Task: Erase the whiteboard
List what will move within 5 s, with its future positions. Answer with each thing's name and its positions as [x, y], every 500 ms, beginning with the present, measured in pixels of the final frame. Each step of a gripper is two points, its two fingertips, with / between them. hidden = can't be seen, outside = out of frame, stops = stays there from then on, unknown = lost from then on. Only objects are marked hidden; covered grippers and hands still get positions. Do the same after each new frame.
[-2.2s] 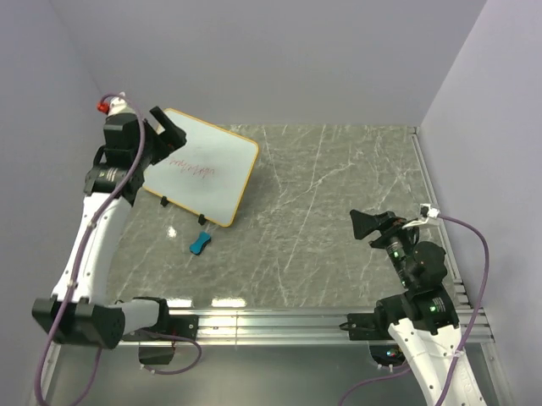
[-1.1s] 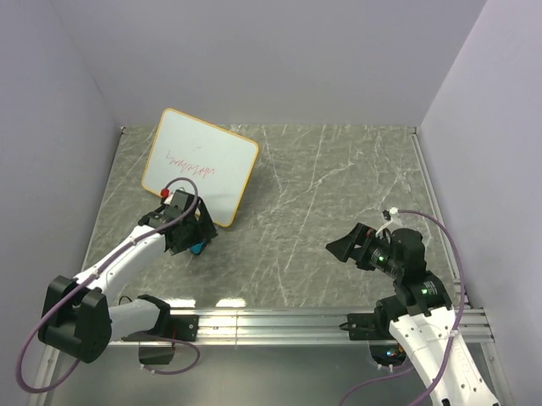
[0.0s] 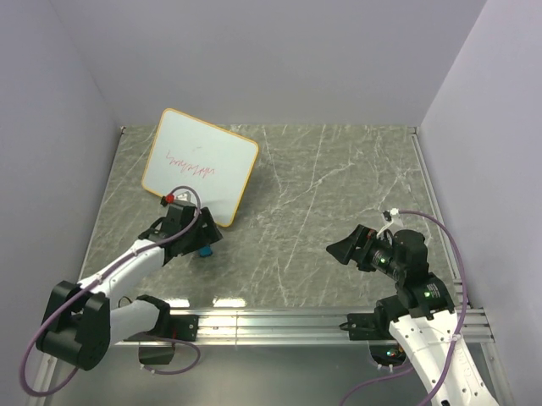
blue bone-shaped eraser: [203, 246] [207, 248] [210, 249] [215, 232] [219, 191] [211, 184] [214, 181] [217, 174] stops
robot's left gripper: [198, 245]/[221, 236] [195, 248]/[214, 238] [204, 250]/[210, 247] [217, 236]/[218, 235] [220, 188]/[221, 188] [209, 183]/[210, 183] [215, 181]/[215, 181] [218, 171]/[219, 170] [220, 169]/[221, 169] [221, 172]/[221, 172] [216, 170]/[217, 170]
robot's right gripper: [328, 247]/[347, 253] [327, 247]/[346, 253] [326, 244]/[345, 250] [303, 190]/[319, 196] [253, 141]/[267, 146] [228, 149]/[243, 154] [252, 121]/[268, 126] [246, 135]/[263, 141] [239, 148]/[255, 153] [251, 131]/[267, 138] [235, 161]/[249, 166]

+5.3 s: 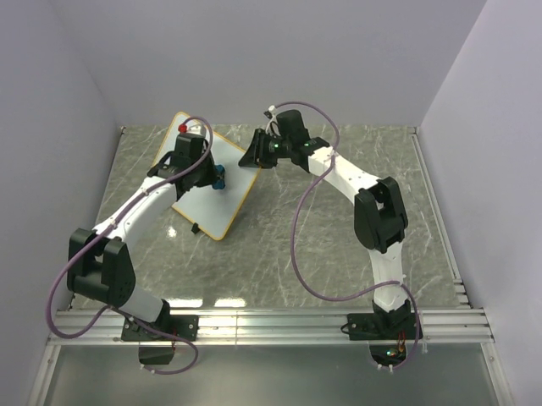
blue bone-shaped eraser: [218, 177] [216, 181] [202, 183] [211, 170] [189, 178] [199, 152] [174, 169] [178, 146] [177, 155] [174, 165] [207, 158]
yellow-framed whiteboard: [202, 175] [203, 174] [204, 174] [204, 173] [205, 173] [205, 173] [206, 174] [206, 174] [207, 174] [208, 174] [216, 169]
robot's left gripper: [219, 177]/[219, 176] [212, 181]/[213, 181] [185, 192]/[185, 191] [214, 165]/[215, 164] [181, 182]/[181, 181] [199, 149]/[200, 148] [173, 171]/[174, 170] [179, 144]/[179, 143] [180, 156]/[180, 155] [174, 167]/[175, 166] [215, 156]/[216, 156]
robot's right gripper: [239, 164]/[245, 166] [241, 166]/[242, 166] [240, 166]/[241, 166] [241, 166]/[242, 166] [241, 166]/[242, 166] [241, 166]/[242, 166] [243, 166]/[243, 166] [242, 166]/[243, 166] [244, 165]/[245, 165] [245, 165]/[245, 165] [254, 161]/[254, 161]

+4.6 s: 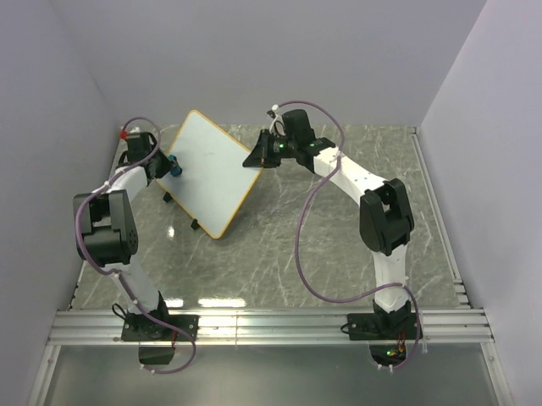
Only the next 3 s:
blue bone-shaped eraser: [174, 166] [216, 157] [170, 171] [158, 214] [164, 223] stops
yellow-framed whiteboard: [208, 174] [218, 168] stops
robot's left gripper: [176, 166]/[177, 165] [217, 156]/[218, 156] [160, 164]/[160, 164] [153, 218]/[159, 213] [146, 227]/[165, 209] [147, 177]/[172, 158] [144, 172]/[170, 153]
robot's right gripper: [245, 165]/[246, 165] [254, 162]/[254, 162] [249, 172]/[263, 175] [269, 173]/[290, 175] [293, 205]/[314, 206] [310, 230]/[326, 228] [317, 252]/[330, 251]

